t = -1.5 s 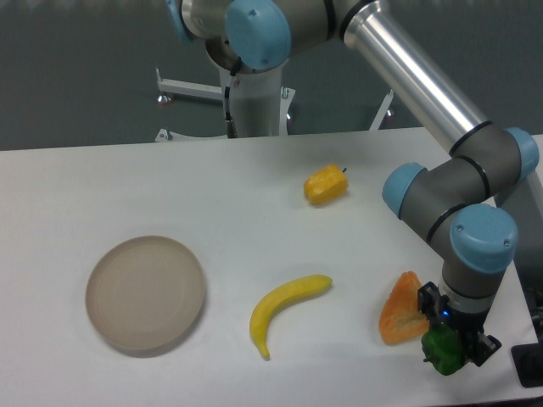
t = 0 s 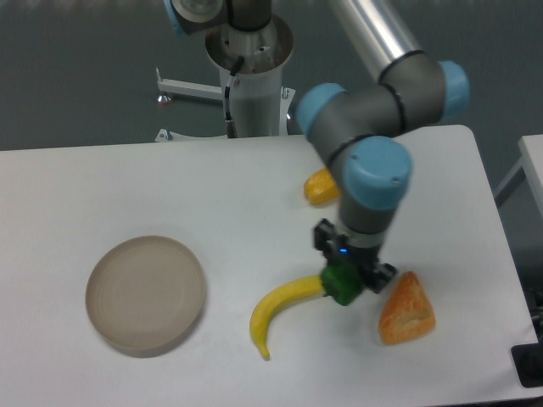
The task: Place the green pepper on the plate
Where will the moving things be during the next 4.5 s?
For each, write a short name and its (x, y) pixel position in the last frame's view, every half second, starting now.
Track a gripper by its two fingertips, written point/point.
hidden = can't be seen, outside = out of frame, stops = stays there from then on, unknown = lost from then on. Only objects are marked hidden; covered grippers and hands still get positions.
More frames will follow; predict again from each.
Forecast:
green bell pepper: (343, 281) (270, 285) (197, 289) (155, 290) (151, 287) (150, 283) stops
gripper: (361, 283)/(340, 267) (238, 280)/(216, 269) (176, 282)/(153, 274) (166, 290)/(143, 283) (162, 287)/(140, 280) (160, 284)/(138, 277) (171, 284)/(128, 270) (178, 283)/(133, 269) (274, 281)/(230, 263) (347, 285)/(305, 258)

